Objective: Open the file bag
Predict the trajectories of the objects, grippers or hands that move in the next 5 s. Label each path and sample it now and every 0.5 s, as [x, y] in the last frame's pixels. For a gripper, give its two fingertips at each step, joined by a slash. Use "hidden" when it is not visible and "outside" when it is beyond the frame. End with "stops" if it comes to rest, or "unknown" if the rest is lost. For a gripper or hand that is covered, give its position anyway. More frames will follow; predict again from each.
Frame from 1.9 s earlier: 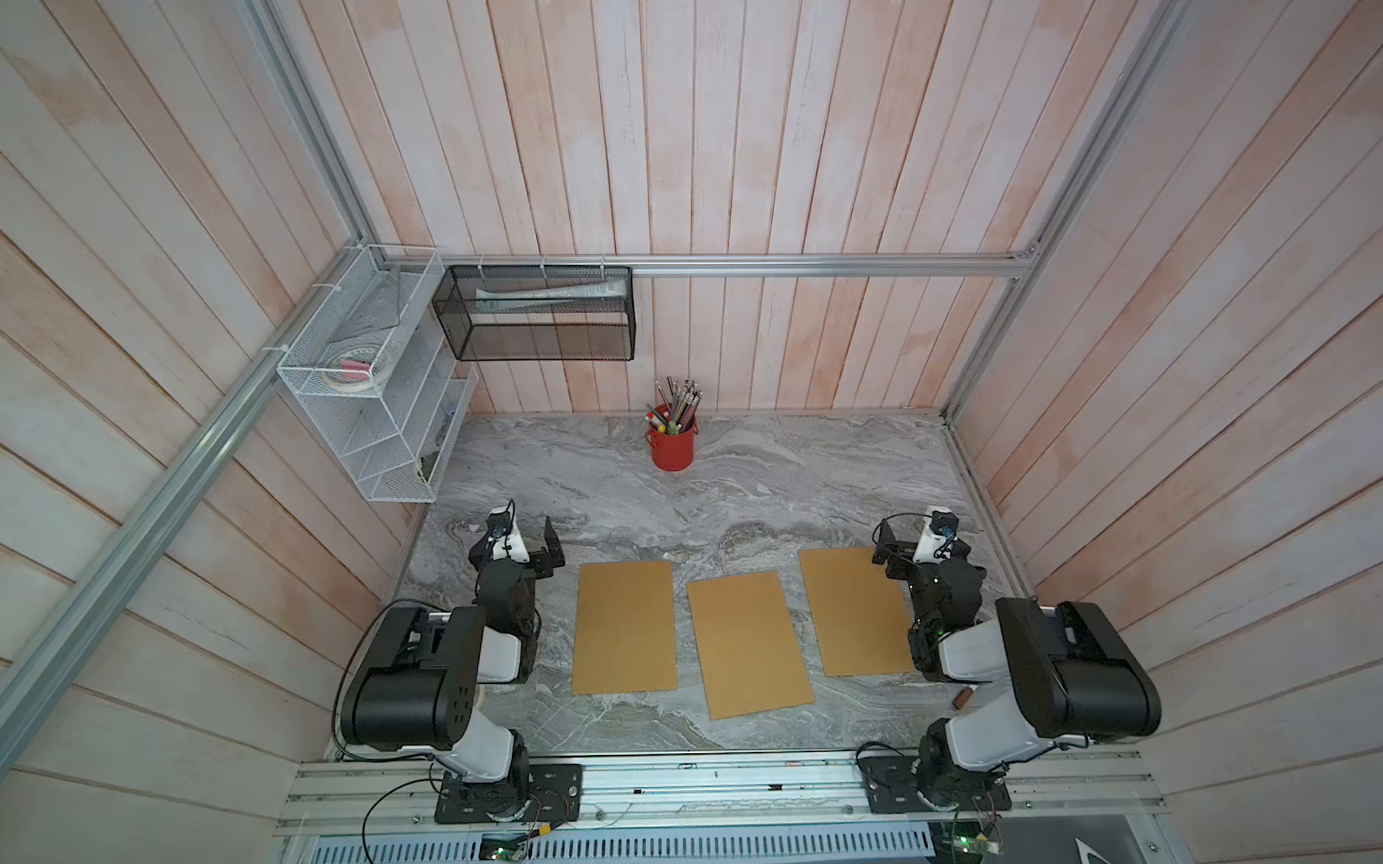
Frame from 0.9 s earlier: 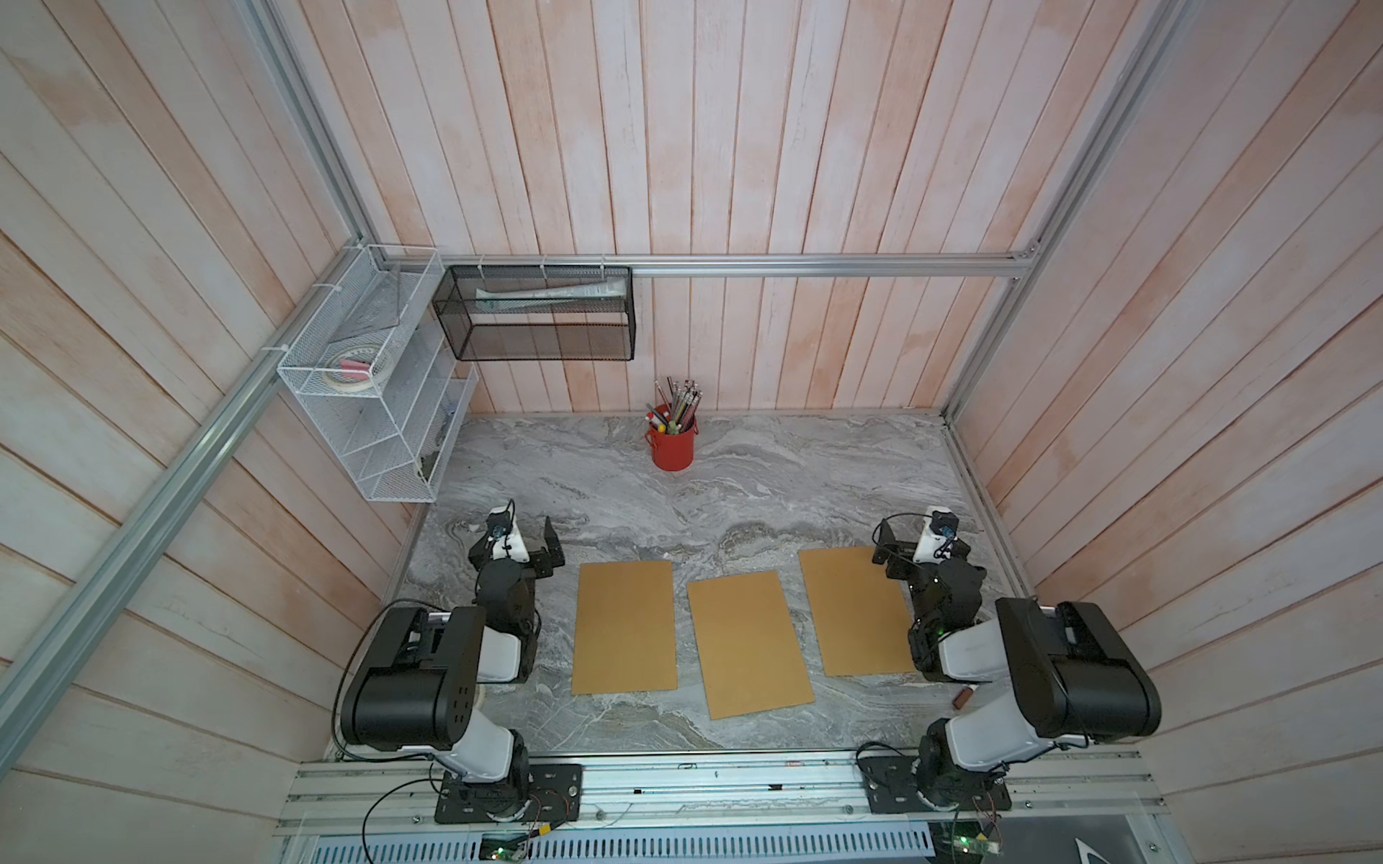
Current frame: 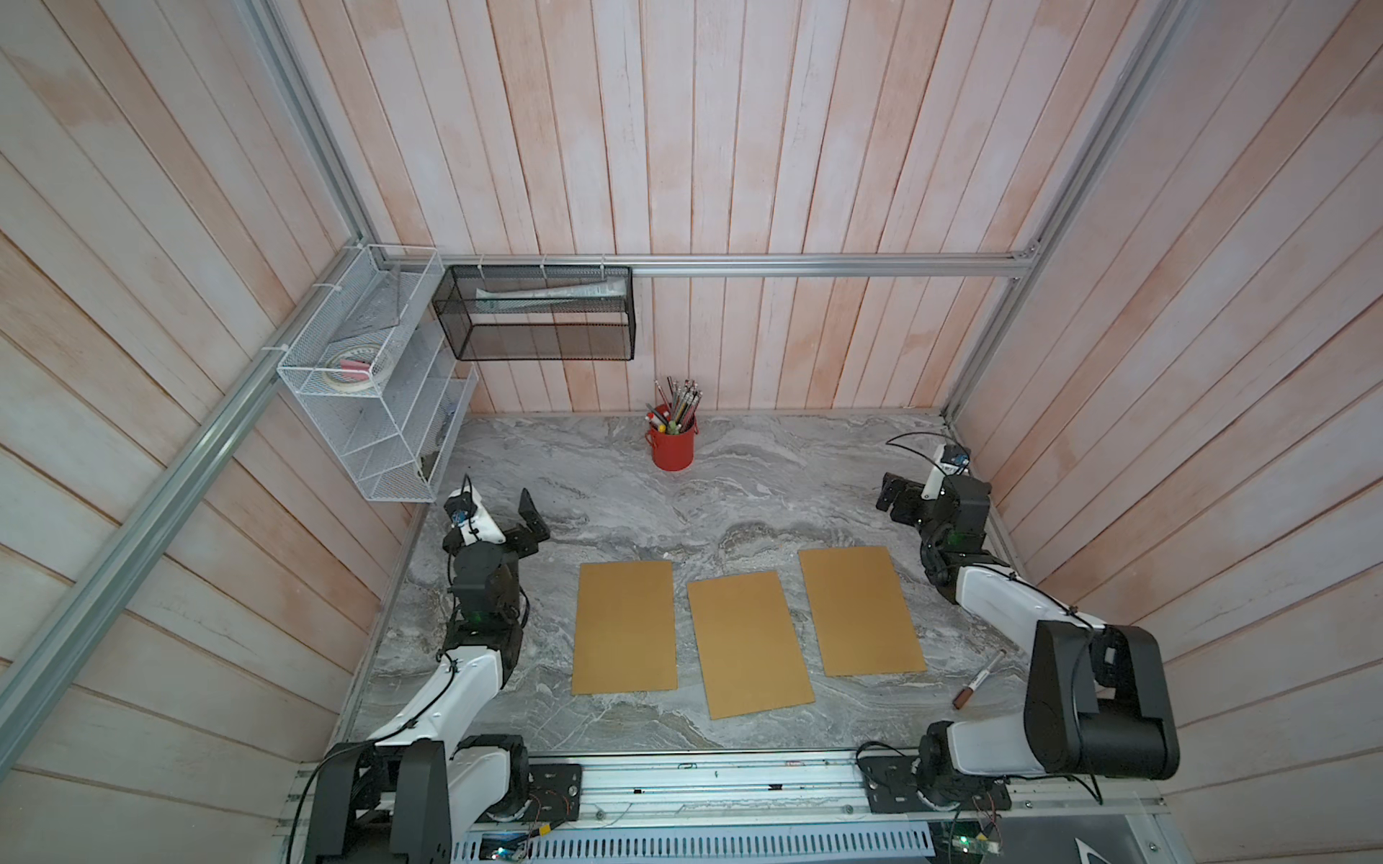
brown string-tie file bag: [748, 642] [748, 642] [748, 642] [748, 642] [748, 642] [748, 642] [750, 639] [754, 635] [756, 626] [761, 594] [764, 565]
robot's left gripper: [472, 513]/[525, 493] [530, 512]/[577, 493] [639, 559]/[687, 548] [678, 599]/[727, 591] [684, 616]/[729, 608] [694, 628]/[721, 623] [698, 628]/[717, 624] [704, 622]/[722, 617] [700, 616]/[729, 609] [694, 569]/[724, 559] [706, 553]/[730, 544]
robot's right gripper: [886, 478]/[935, 492] [852, 491]/[898, 503] [810, 536]/[844, 544] [787, 574]/[808, 579] [782, 597]/[801, 602] [780, 612]/[798, 617] [775, 614]/[792, 619] [771, 618]/[782, 622] [770, 610]/[770, 611] [775, 579]/[775, 579] [779, 551]/[779, 551]

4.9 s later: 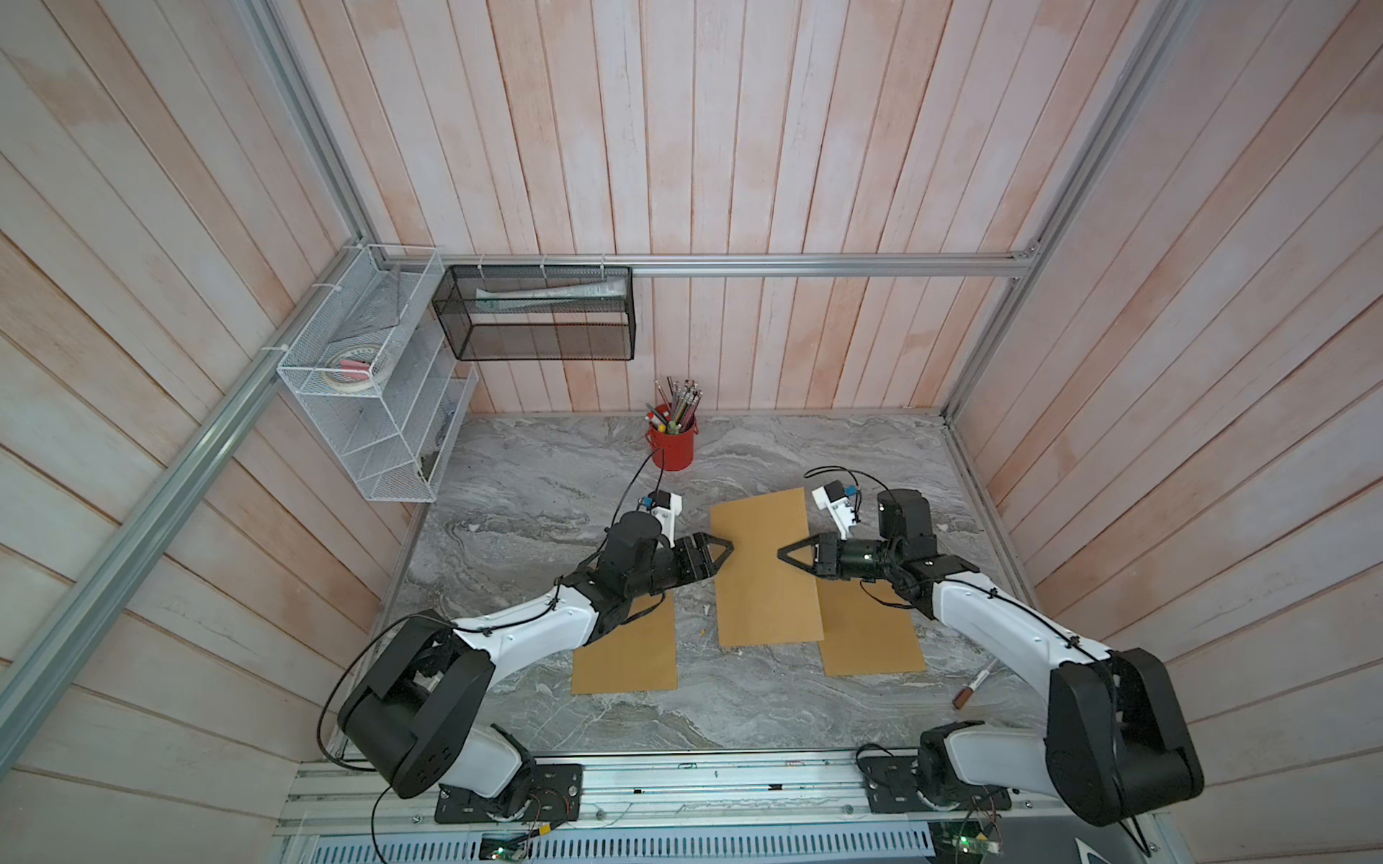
brown string-tie file bag: [765, 568] [760, 553] [757, 544] [752, 538] [740, 530] [733, 524] [736, 521] [746, 517] stops
robot's left gripper: [706, 555]/[731, 547] [709, 544]/[731, 536] [719, 533]/[729, 530] [723, 527]/[723, 527] [706, 517]/[706, 517] [699, 512]/[699, 512] [690, 515]/[699, 511] [662, 522]/[685, 513] [680, 504]/[718, 494] [719, 477]/[762, 471] [746, 454]/[787, 450]

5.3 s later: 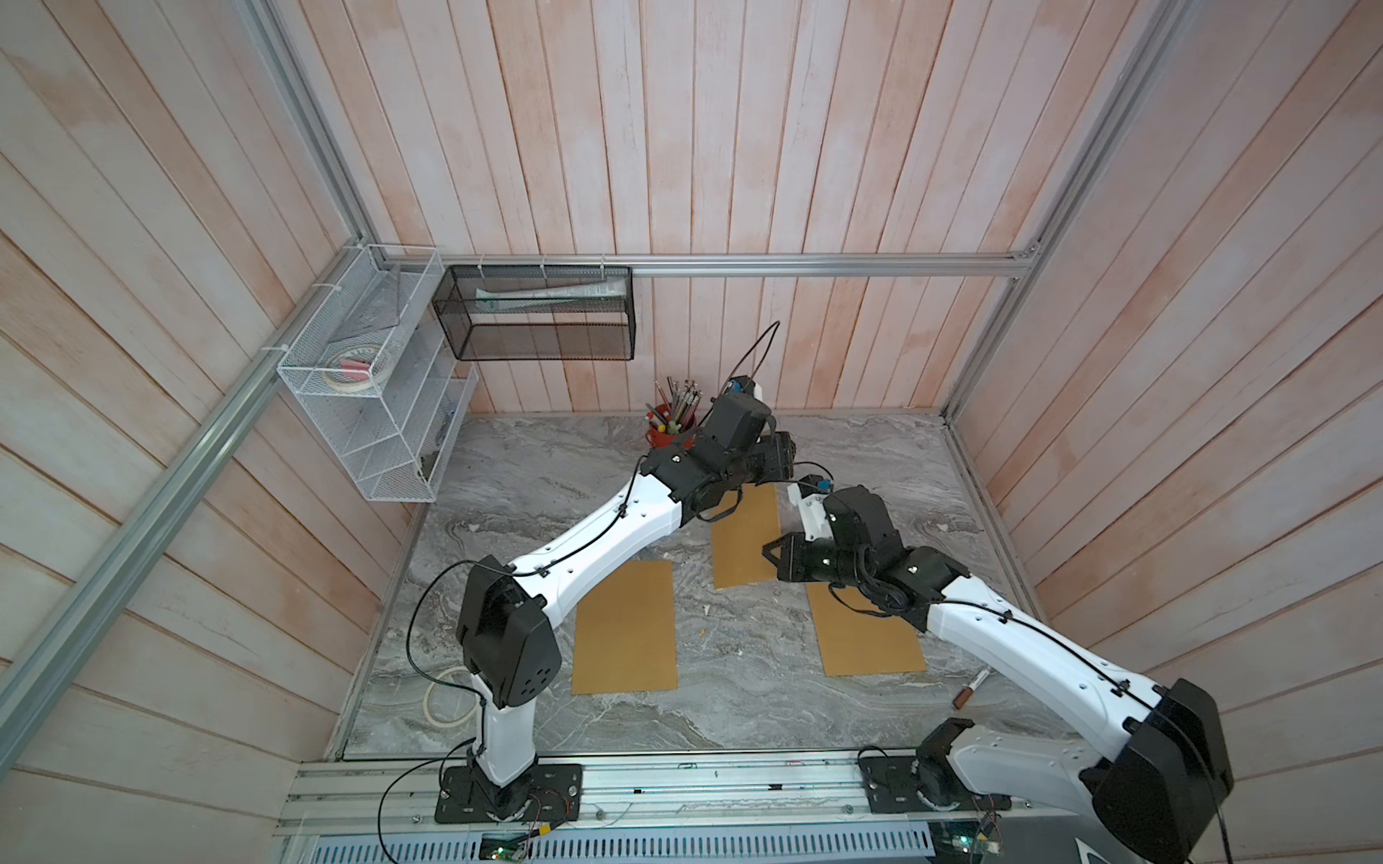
brown string-tie file bag: [746, 510] [739, 508] [739, 508] [738, 506] [739, 504] [748, 501] [749, 499] [742, 503] [743, 516] [755, 531] [764, 534]
robot's left gripper: [757, 451]/[793, 449] [754, 451]/[789, 450] [753, 451]/[783, 451] [754, 447]/[774, 447] [758, 450]/[768, 450] [763, 446]/[765, 446] [762, 439]/[762, 439] [725, 444]/[725, 444] [712, 476]/[712, 476] [720, 486]/[720, 486] [723, 484]/[723, 484]
robot's right gripper: [764, 550]/[765, 550] [759, 544]/[760, 544] [758, 545]/[759, 545] [754, 538]/[755, 538] [754, 538]/[755, 538] [752, 535]/[754, 535] [747, 534]/[762, 534] [758, 533]/[773, 533] [799, 505]/[808, 509] stops

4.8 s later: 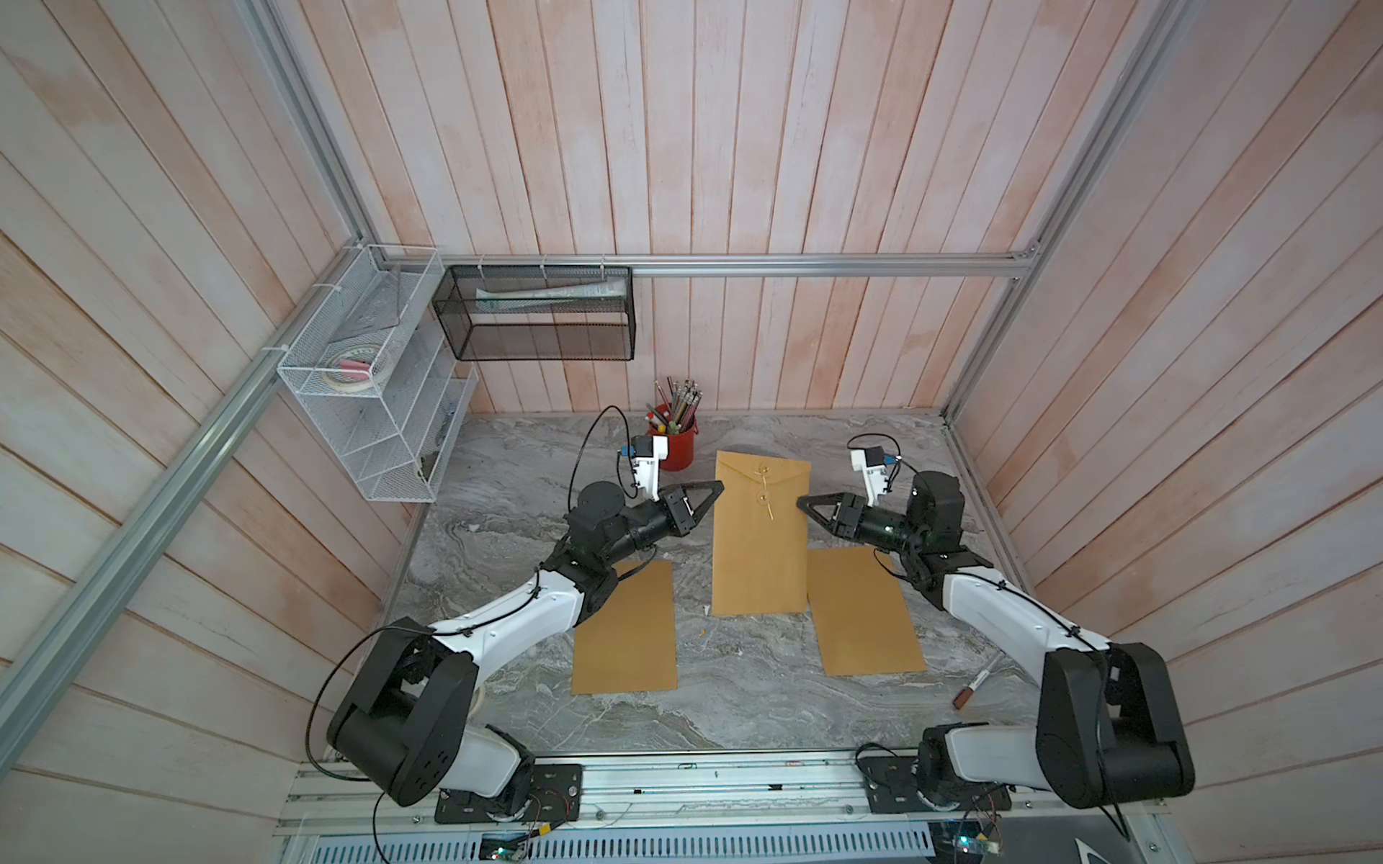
brown string-tie file bag: [761, 534] [769, 534] [767, 534] [765, 535] [762, 535] [753, 531] [733, 521] stops
robot's right gripper: [800, 502]/[805, 505] [799, 505]/[800, 506] [801, 504]/[801, 504] [797, 507]/[797, 507] [794, 504]/[794, 504] [802, 496]/[805, 496] [790, 488]/[796, 488] [754, 494]/[763, 493] [743, 500]/[752, 499] [738, 501]/[744, 500] [739, 501]/[739, 501]

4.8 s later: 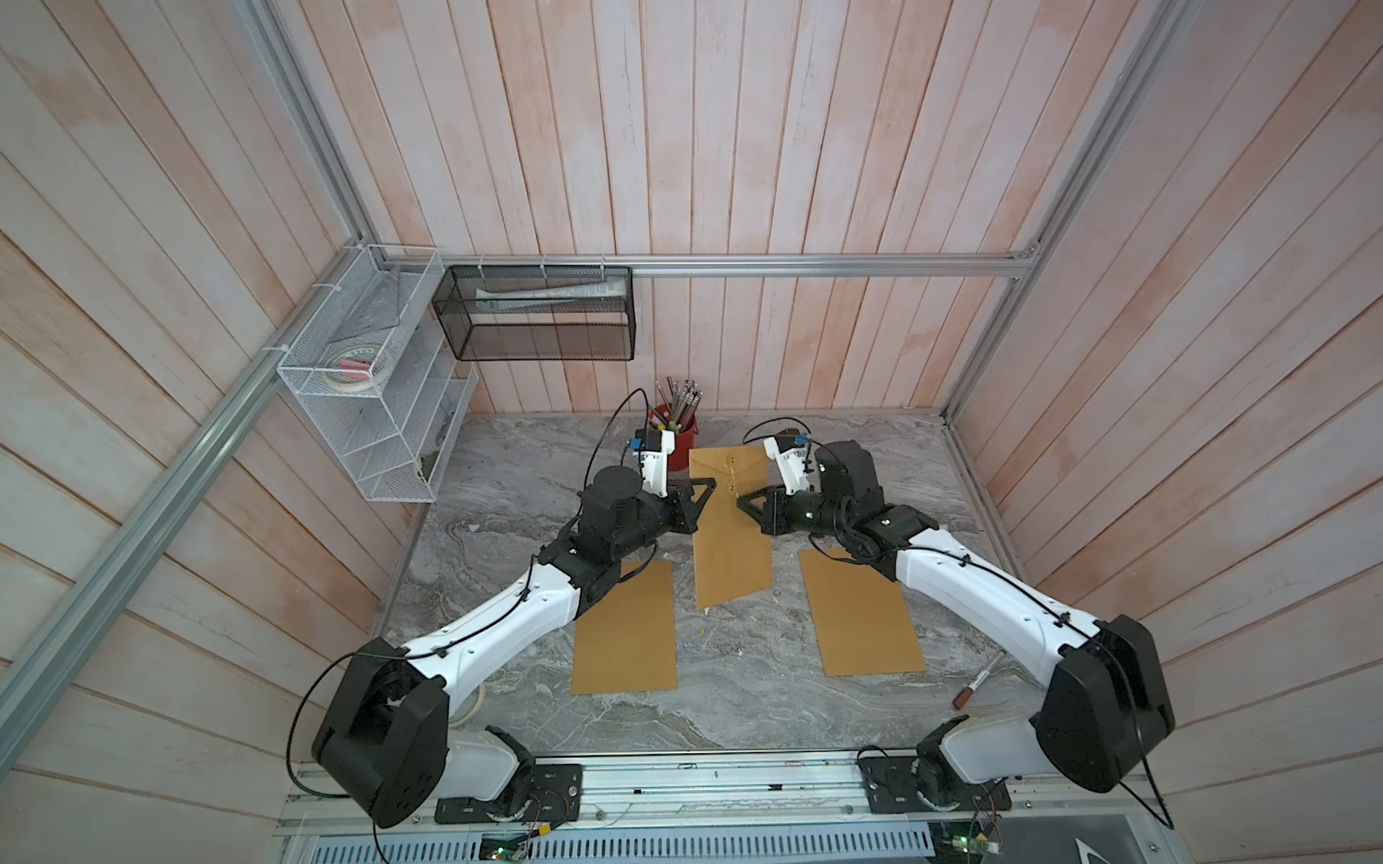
robot's right gripper: [738, 502]/[741, 502] [739, 501]/[739, 501] [743, 480]/[743, 480] [740, 473]/[740, 473] [735, 472]/[735, 472] [722, 470]/[722, 470] [720, 489]/[721, 489] [729, 501]/[729, 501] [755, 489]/[755, 489] [765, 466]/[765, 466] [762, 452]/[762, 452]

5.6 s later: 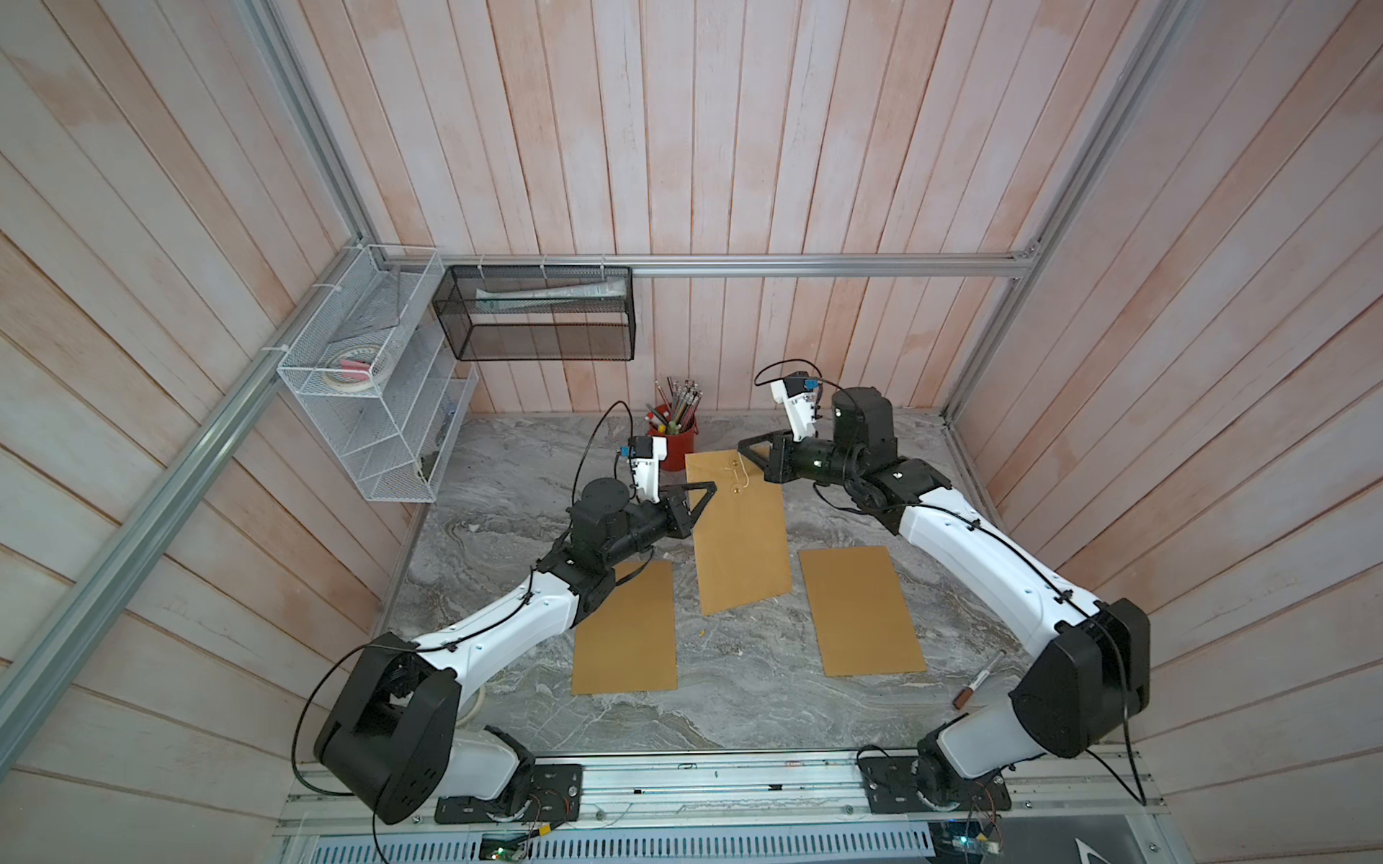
brown string-tie file bag: [739, 529] [739, 529] [741, 529] [736, 521] [729, 510] [725, 504] [721, 503] [720, 508] [722, 517] [729, 528] [736, 540]
robot's left gripper: [714, 487]/[714, 487] [715, 487]/[715, 487] [716, 488]/[717, 488] [708, 477]/[709, 477] [701, 470]/[701, 470] [697, 464]/[698, 464] [691, 465]/[691, 465] [690, 472]/[691, 472] [689, 476]/[690, 476] [691, 486]/[691, 486] [709, 498]/[709, 498]
robot's right gripper: [739, 446]/[739, 446] [718, 448]/[718, 448] [706, 453]/[706, 453] [706, 471]/[707, 471] [717, 501]/[718, 501] [735, 500]/[735, 500] [751, 491]/[751, 491] [769, 483]/[769, 483] [784, 463]/[784, 463] [784, 440]/[784, 440] [747, 432]/[748, 432]

